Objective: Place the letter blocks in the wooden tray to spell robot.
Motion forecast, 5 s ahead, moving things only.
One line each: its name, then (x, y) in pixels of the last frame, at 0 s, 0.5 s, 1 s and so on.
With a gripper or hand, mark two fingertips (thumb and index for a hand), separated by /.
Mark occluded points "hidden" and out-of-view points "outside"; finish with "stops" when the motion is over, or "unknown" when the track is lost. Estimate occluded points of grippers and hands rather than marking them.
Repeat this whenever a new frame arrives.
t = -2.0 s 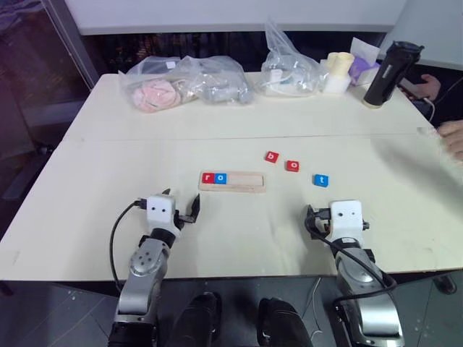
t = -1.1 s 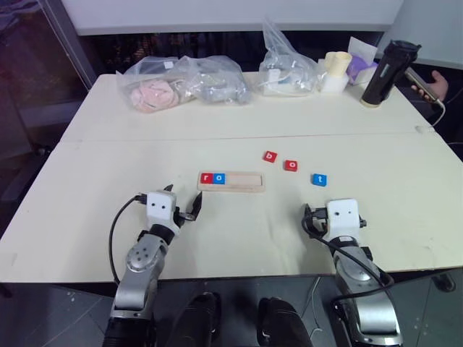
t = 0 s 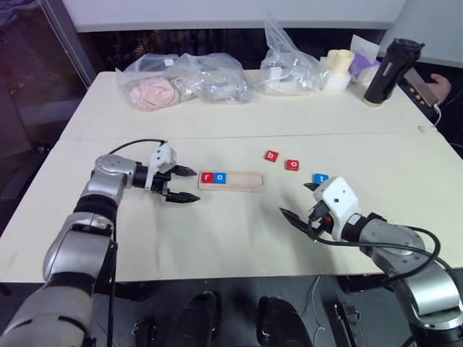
wooden tray: (231, 181) (232, 181) (233, 180) (233, 180) (236, 181) (240, 184) (245, 205) (251, 208) (258, 214) (267, 221) (270, 225)
red letter r block: (207, 178) (207, 177) (208, 176) (209, 175) (212, 176) (216, 182) (218, 198) (225, 201) (232, 209) (239, 218) (242, 221)
blue letter o block: (220, 178) (221, 178) (221, 176) (222, 175) (224, 177) (229, 181) (232, 200) (239, 203) (247, 210) (254, 218) (257, 221)
left gripper: (198, 174)/(200, 198) (204, 168)/(208, 192) (206, 165)/(212, 189) (208, 166)/(216, 188) (211, 169)/(219, 190) (216, 174)/(221, 196) (222, 189)/(221, 213) (229, 192)/(227, 216) (235, 199)/(236, 225) (241, 208)/(245, 234) (243, 212)/(248, 238)
right gripper: (279, 207)/(303, 184) (278, 209)/(304, 186) (279, 215)/(305, 192) (281, 220)/(309, 197) (286, 223)/(314, 201) (289, 221)/(319, 200) (284, 215)/(315, 194) (279, 209)/(307, 189) stops

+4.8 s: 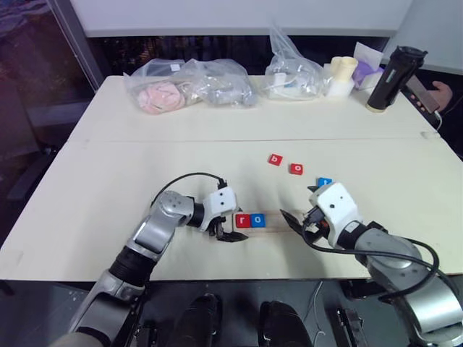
wooden tray: (271, 223) (269, 226) (267, 226) (262, 226) (265, 226) (259, 224) stops
red letter r block: (242, 220) (241, 223) (238, 223) (234, 224) (237, 223) (231, 223) stops
blue letter o block: (258, 220) (256, 223) (254, 223) (249, 223) (252, 223) (246, 222) stops
red letter b block: (275, 160) (273, 160) (271, 159) (265, 158) (268, 158) (261, 157) hidden hidden (317, 189) (318, 203) (320, 213)
red letter o block: (296, 169) (294, 169) (292, 168) (287, 167) (289, 166) hidden hidden hidden (279, 163) stops
blue letter t block: (324, 184) (323, 184) (321, 182) (314, 180) hidden hidden (308, 176) hidden (307, 176) (308, 177) (311, 177)
smartphone: (421, 93) (420, 93) (416, 91) (408, 87) (415, 87) (404, 83) stops
left gripper: (243, 211)/(249, 237) (242, 213)/(246, 239) (234, 214)/(236, 244) (217, 218)/(218, 250) (198, 195)/(202, 225) (206, 178)/(215, 207) (206, 168)/(220, 195) (206, 162)/(221, 189) (210, 176)/(221, 206) (214, 187)/(219, 221) (215, 186)/(219, 220)
right gripper: (280, 209)/(307, 187) (280, 208)/(307, 186) (280, 207)/(306, 185) (279, 203)/(305, 181) (266, 171)/(294, 153) (251, 158)/(279, 149) (242, 153)/(270, 149) (246, 154)/(266, 150) (286, 176)/(301, 171) (311, 203)/(326, 197) (315, 215)/(326, 196)
human hand on the left: (433, 82)/(412, 97) (432, 80)/(412, 96) (427, 78)/(408, 94) (418, 75)/(399, 90) (426, 74)/(406, 90) (414, 70)/(396, 86) (411, 72)/(393, 86) (410, 76)/(397, 86) stops

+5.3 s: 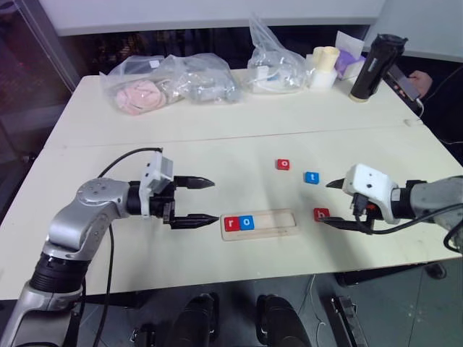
red letter b block: (321, 215) (321, 214) (305, 210) (283, 209) (266, 219) stops
left gripper: (216, 184)/(220, 218) (218, 185)/(221, 220) (217, 186)/(221, 222) (218, 189)/(222, 224) (219, 192)/(224, 228) (219, 191)/(225, 227) (220, 189)/(226, 226) (221, 187)/(226, 223) stops
right gripper: (318, 219)/(326, 186) (321, 230)/(323, 200) (304, 221)/(305, 198) (283, 217)/(283, 200) (267, 227)/(265, 210) (266, 227)/(265, 211) (266, 227)/(265, 210) (267, 232)/(263, 207) (266, 214)/(266, 183) (265, 207)/(268, 177) (269, 190)/(276, 165)

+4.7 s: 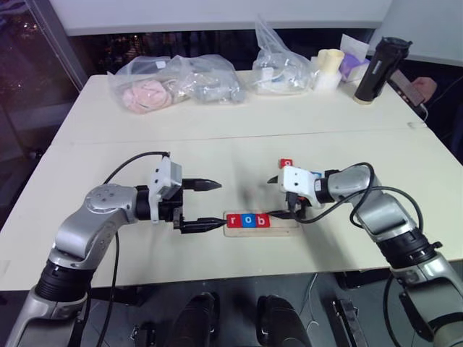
red letter o block: (286, 164) hidden (284, 163) (280, 163) (289, 174) (307, 194) (326, 213) (328, 216) (328, 216) (318, 210) (293, 217)
smartphone: (408, 87) (408, 87) (406, 86) (402, 85) (399, 84) (399, 84) (399, 84) (402, 85) (402, 85) (407, 86) (409, 87)
left gripper: (222, 186)/(228, 221) (224, 185)/(230, 221) (225, 185)/(231, 220) (225, 183)/(231, 219) (225, 183)/(231, 219) (226, 184)/(232, 220) (228, 184)/(232, 220) (230, 182)/(235, 219) (231, 181)/(236, 218) (231, 184)/(236, 220) (230, 185)/(235, 222)
right gripper: (265, 213)/(267, 182) (271, 175)/(282, 153) (274, 161)/(292, 146) (272, 163)/(289, 155) (280, 175)/(298, 165) (297, 194)/(317, 177) (313, 213)/(337, 189) (324, 228)/(332, 200) (325, 232)/(329, 204) (315, 218)/(318, 202) (292, 225)/(291, 209)
human hand on the left: (414, 81)/(400, 93) (414, 80)/(400, 93) (412, 80)/(399, 92) (408, 80)/(395, 91) (405, 79)/(393, 90) (405, 79)/(392, 90) (404, 79)/(392, 90) (408, 79)/(395, 90) (409, 80)/(396, 90) (413, 80)/(400, 92) (415, 80)/(402, 92)

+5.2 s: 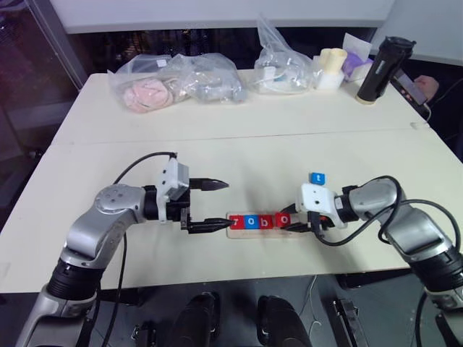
blue letter t block: (317, 179) (317, 179) (317, 179) (317, 179) (317, 179) (317, 179) (315, 178) (316, 178) (315, 176) (323, 207) (326, 215)
left gripper: (229, 186)/(234, 222) (229, 185)/(234, 221) (229, 182)/(236, 218) (231, 182)/(237, 218) (232, 182)/(238, 218) (233, 182)/(239, 218) (234, 181)/(239, 217) (234, 180)/(240, 216) stops
right gripper: (283, 228)/(281, 211) (281, 228)/(279, 210) (277, 241)/(276, 205) (273, 234)/(273, 201) (277, 232)/(277, 199) (282, 228)/(282, 195) (292, 191)/(305, 163) (302, 175)/(324, 160) (305, 177)/(322, 171) (316, 208)/(331, 201) (311, 217)/(330, 200)

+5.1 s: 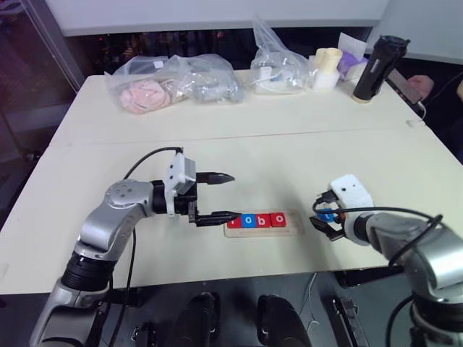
blue letter t block: (326, 215) (328, 217) (328, 217) (315, 218) (299, 220) (296, 220) stops
right gripper: (310, 218)/(329, 198) (314, 224)/(325, 198) (325, 230)/(326, 202) (315, 227)/(314, 210) (301, 229)/(299, 211) (297, 230)/(295, 212) (296, 228)/(293, 211) (295, 230)/(292, 211) (293, 231)/(291, 202) (302, 216)/(304, 189) (299, 218)/(300, 189)

